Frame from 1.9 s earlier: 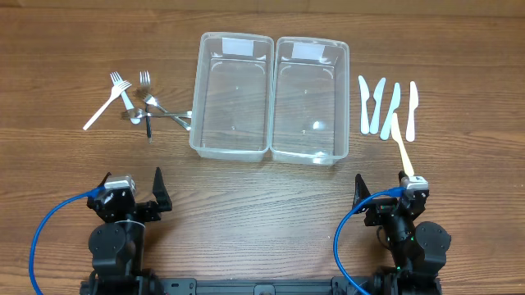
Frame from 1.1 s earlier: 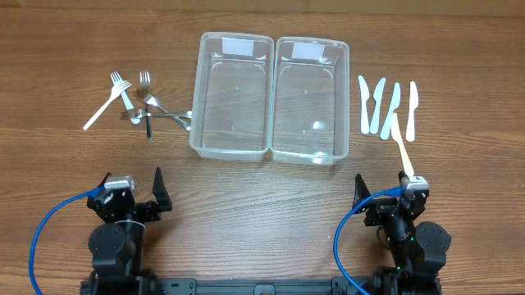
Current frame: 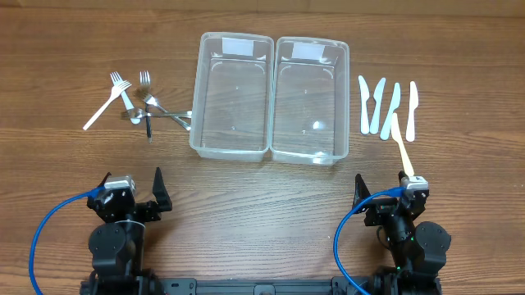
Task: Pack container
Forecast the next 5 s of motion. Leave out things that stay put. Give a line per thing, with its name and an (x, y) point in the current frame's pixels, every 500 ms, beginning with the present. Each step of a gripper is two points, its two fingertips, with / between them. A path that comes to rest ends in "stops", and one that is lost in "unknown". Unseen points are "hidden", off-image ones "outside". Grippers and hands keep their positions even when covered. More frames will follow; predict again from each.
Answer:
robot's left gripper: (113, 175)/(157, 170) (109, 175)/(155, 170) (103, 155)/(154, 154) (110, 147)/(162, 153) (108, 83)/(160, 91) (120, 68)/(166, 74) (131, 79)/(173, 83) (140, 92)/(179, 94) stops
robot's right gripper: (358, 177)/(399, 173) (352, 179)/(391, 172) (342, 184)/(378, 173) (355, 153)/(390, 152) (367, 106)/(405, 115) (377, 123)/(414, 138) (403, 133)/(433, 149) (396, 140)/(424, 148) (391, 147)/(417, 152) (395, 157)/(405, 159) (399, 158)/(402, 159)

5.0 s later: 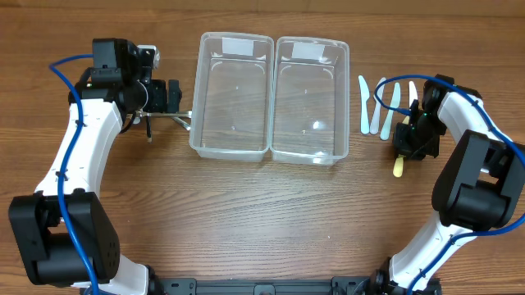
yellow plastic knife: (404, 146) (401, 106) (363, 102) (319, 104) (310, 104) stops
white plastic knife: (412, 111) (412, 111) (412, 111) (412, 111) (412, 111) (412, 111) (412, 111) (417, 112) (419, 113) (371, 83) (308, 92)
robot's right gripper: (399, 158)/(402, 159) (402, 125)/(405, 126) (321, 72)/(324, 72) (296, 96)/(315, 94) (391, 55)/(420, 63) (398, 99)/(420, 107) (409, 107)/(429, 115) (414, 121)/(419, 123) (413, 132)/(416, 133) (379, 76)/(382, 76) (304, 96)/(310, 96)

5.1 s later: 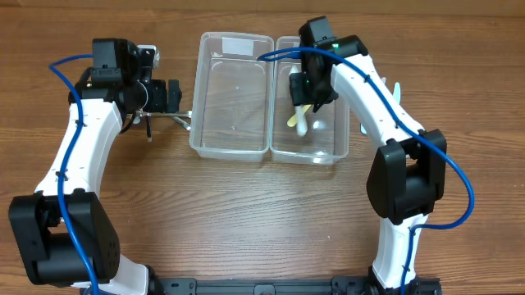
white plastic knife: (298, 101) (302, 111) (311, 109) stops
pale teal plastic knife: (391, 111) (391, 111) (391, 111) (391, 111) (392, 110) (391, 109) (385, 108) (385, 108) (385, 108) (388, 112) (381, 117)
robot's right gripper: (294, 100)/(311, 98) (382, 47)/(410, 53) (391, 95)/(410, 103) (386, 110)/(401, 118) (385, 117)/(398, 123) (392, 126)/(392, 126) (393, 123)/(402, 126) (383, 116)/(398, 121) (379, 116)/(393, 121) (385, 123)/(387, 123) (389, 131)/(389, 131)

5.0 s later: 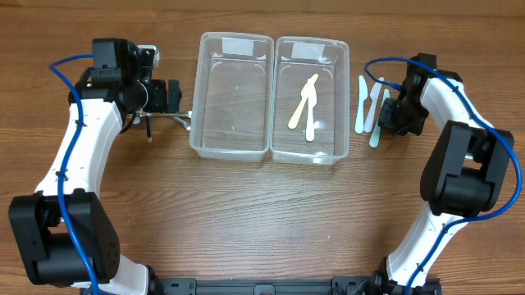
pale teal plastic knife: (381, 117) (381, 117) (381, 117) (382, 118) (380, 119) (378, 119) (379, 121) (383, 126) (384, 127) (382, 114) (354, 113)
robot's right gripper: (389, 131)/(389, 131) (387, 97)/(402, 102) (385, 95)/(400, 99) (384, 107)/(391, 109) (387, 113)/(391, 115) (378, 112)/(391, 117) (377, 121)/(388, 125) (380, 132)/(385, 134) (381, 135)/(384, 136) (390, 111)/(392, 112) (364, 86)/(366, 86)

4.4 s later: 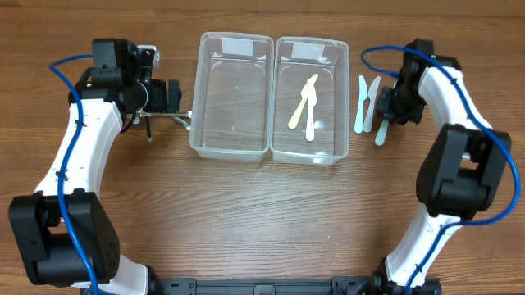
pale teal plastic knife: (388, 115) (360, 113) (331, 111) (319, 112) stops
grey-blue plastic knife: (372, 104) (372, 104) (372, 104) (372, 104) (372, 104) (372, 104) (372, 104) (375, 106) (379, 108) (385, 104) (380, 75)
robot's right gripper: (386, 119)/(389, 120) (378, 87)/(381, 87) (317, 85)/(323, 85) (338, 72)/(364, 72) (385, 94)/(402, 99) (377, 102)/(391, 106) (369, 109)/(382, 113) (372, 113)/(379, 115) (379, 119)/(381, 119) (384, 112)/(386, 112) (372, 75)/(375, 76)

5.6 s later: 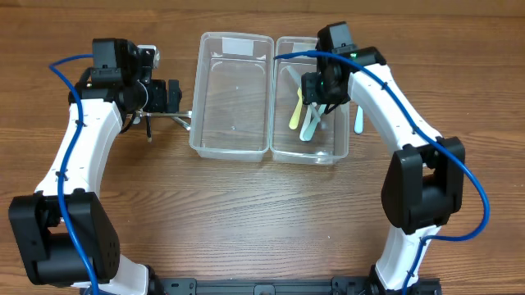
light blue plastic knife: (361, 104) (361, 104) (361, 104) (361, 104) (362, 104) (368, 102) (378, 89) (358, 81) (317, 106) (308, 111) (308, 111)
robot's left gripper: (142, 92)/(180, 94) (142, 92)/(180, 94) (142, 92)/(180, 94) (142, 92)/(180, 94) (142, 92)/(180, 94) (142, 92)/(180, 94) (142, 92)/(180, 94) (142, 92)/(180, 94) (142, 92)/(180, 94) (151, 120)/(187, 114) (79, 112)/(120, 94)
robot's right gripper: (304, 96)/(325, 95) (385, 46)/(409, 54) (368, 98)/(387, 105) (364, 109)/(379, 114) (351, 114)/(368, 117) (367, 116)/(371, 117) (374, 117)/(377, 118) (349, 90)/(353, 91) (314, 106)/(338, 105) (390, 32)/(432, 45) (439, 52)/(475, 76)

